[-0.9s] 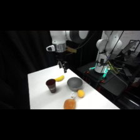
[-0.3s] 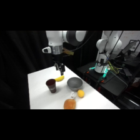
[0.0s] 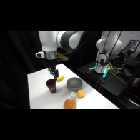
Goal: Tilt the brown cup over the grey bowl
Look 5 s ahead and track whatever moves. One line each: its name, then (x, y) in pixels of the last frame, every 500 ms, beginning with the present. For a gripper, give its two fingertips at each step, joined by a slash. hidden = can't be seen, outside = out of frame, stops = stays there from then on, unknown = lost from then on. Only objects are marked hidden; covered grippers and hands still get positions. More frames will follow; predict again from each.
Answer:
brown cup: (51, 86) (51, 86) (51, 86) (53, 86) (51, 82) (55, 71) (66, 71) (76, 74) (81, 78) (78, 76) (71, 75)
gripper: (52, 74)/(56, 80) (51, 81)/(55, 87) (53, 84)/(57, 90) (55, 88)/(55, 88) (52, 84)/(52, 84) (55, 69)/(55, 69) (68, 68)/(68, 68) (77, 70)/(77, 70) (81, 73)/(82, 72) (77, 71)/(77, 70) (71, 71)/(71, 70)

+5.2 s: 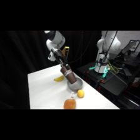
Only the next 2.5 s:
brown cup: (69, 75) (62, 74) (56, 77) (53, 77) (55, 81) (57, 84)
gripper: (69, 70)/(69, 70) (64, 70)/(64, 70) (56, 75)/(57, 75) (53, 78)/(54, 78) (57, 84)/(57, 85) (58, 86)/(58, 86)

